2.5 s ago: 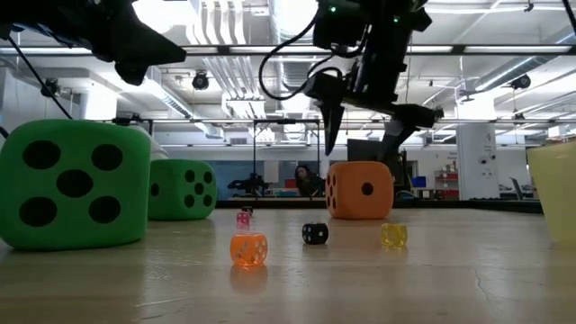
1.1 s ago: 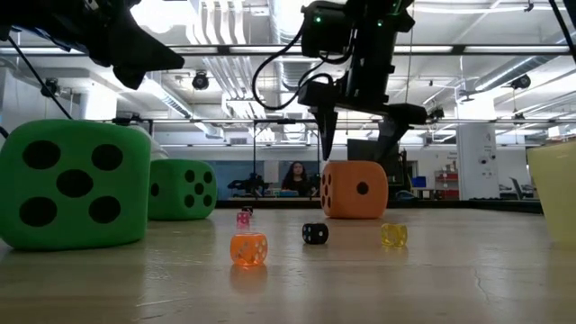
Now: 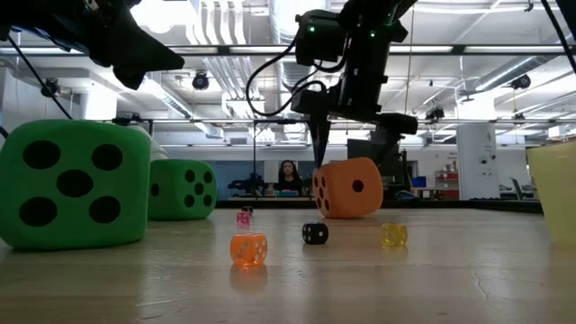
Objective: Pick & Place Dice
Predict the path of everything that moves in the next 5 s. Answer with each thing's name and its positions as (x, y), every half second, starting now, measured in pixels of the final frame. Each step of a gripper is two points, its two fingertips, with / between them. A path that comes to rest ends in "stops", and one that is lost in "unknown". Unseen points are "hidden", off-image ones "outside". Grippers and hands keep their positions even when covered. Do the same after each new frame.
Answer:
robot's right gripper: (320, 171)/(366, 177) (322, 169)/(367, 175) (321, 171)/(364, 177) (323, 172)/(362, 177) (324, 173)/(362, 177) (325, 170)/(362, 175) (328, 168)/(363, 172) (331, 175)/(367, 177) (334, 183)/(370, 184) (335, 181)/(366, 181) (333, 156)/(363, 160)

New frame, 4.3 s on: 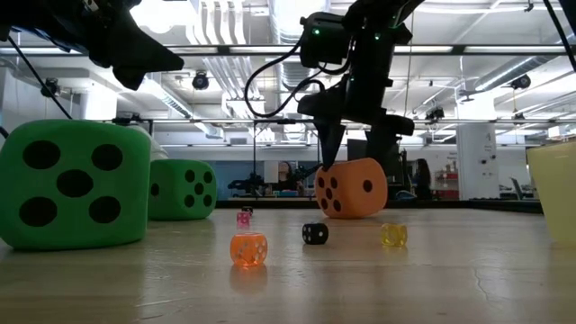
large orange foam die: (351, 188) (350, 187) (358, 188) (366, 189) (373, 190) stops
robot's right gripper: (333, 181)/(368, 182) (332, 170)/(362, 172) (338, 146)/(364, 151) (341, 150)/(369, 155) (345, 151)/(373, 155) (346, 150)/(374, 155) (353, 158)/(391, 160) (347, 159)/(393, 162) (348, 169)/(395, 170) (348, 161)/(395, 163) (346, 162)/(393, 165)

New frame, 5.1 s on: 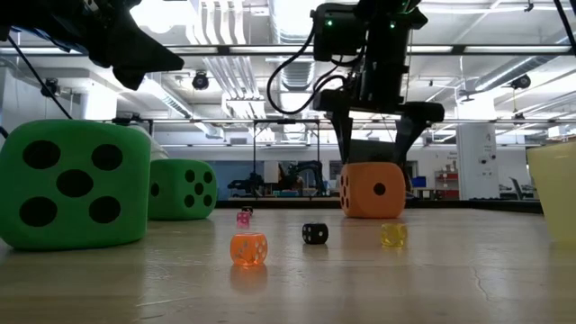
large orange foam die: (373, 190) (372, 190) (371, 190) (369, 190) (367, 189) (371, 180) (386, 151) (467, 111) (562, 71) hidden hidden
robot's right gripper: (345, 162)/(392, 165) (344, 167)/(391, 170) (345, 179)/(392, 179) (349, 179)/(388, 180) (353, 178)/(381, 176) (355, 179)/(381, 176) (371, 144)/(394, 146) (442, 64)/(467, 80) outside outside outside

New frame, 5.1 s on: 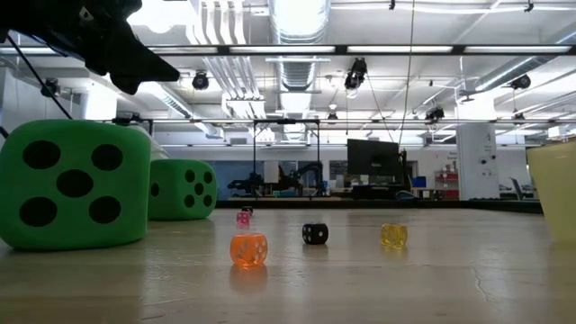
robot's left gripper: (178, 76)/(178, 76) (178, 77)/(178, 76) (178, 76)/(178, 76) (179, 75)/(179, 74) (174, 52)/(174, 51) (149, 33)/(148, 33) (141, 34)/(141, 33) stops

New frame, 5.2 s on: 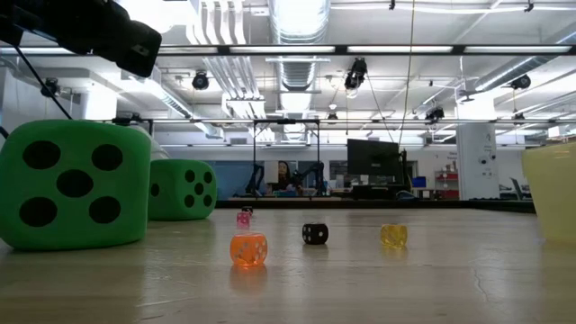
robot's left gripper: (141, 35)/(140, 34) (141, 35)/(140, 34) (141, 35)/(140, 35) (141, 35)/(140, 35) (141, 35)/(140, 35) (141, 35)/(140, 35) (141, 35)/(140, 35) (141, 35)/(140, 35) (141, 35)/(140, 35) (141, 35)/(141, 35) (158, 81)/(158, 80)
robot's right gripper: outside outside outside outside outside outside outside outside (472, 2)/(512, 31) (474, 0)/(510, 29) outside/(508, 28)

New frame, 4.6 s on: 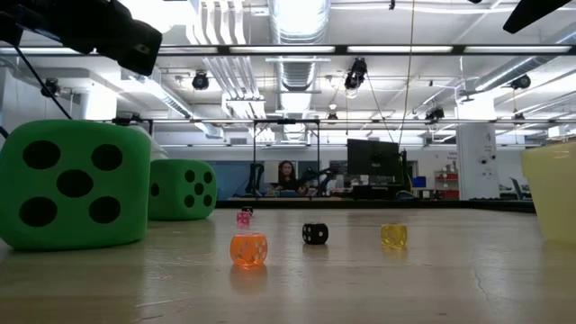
large green foam die: (179, 190) (179, 190) (179, 190) (182, 190) (200, 190) (242, 190) (276, 190) (276, 190) (276, 190) (293, 190) (329, 189)
small pink die: (243, 219) (243, 219) (243, 219) (243, 219) (245, 219) (258, 219) (284, 221) stops
robot's left gripper: (147, 34)/(146, 33) (163, 101)/(163, 101) (164, 126)/(164, 126) (162, 173)/(162, 173) (189, 183)/(189, 183) (237, 196)/(237, 195) (264, 170)/(264, 170) (220, 130)/(220, 130) (224, 176)/(224, 176) (256, 188)/(256, 188) (294, 175)/(295, 174)
robot's right gripper: outside/(509, 28) outside/(508, 28) outside/(507, 28) outside/(505, 28) outside/(503, 28) outside/(502, 27) outside/(502, 27) outside/(498, 28) outside/(493, 29) (455, 0)/(486, 32) outside/(485, 32)

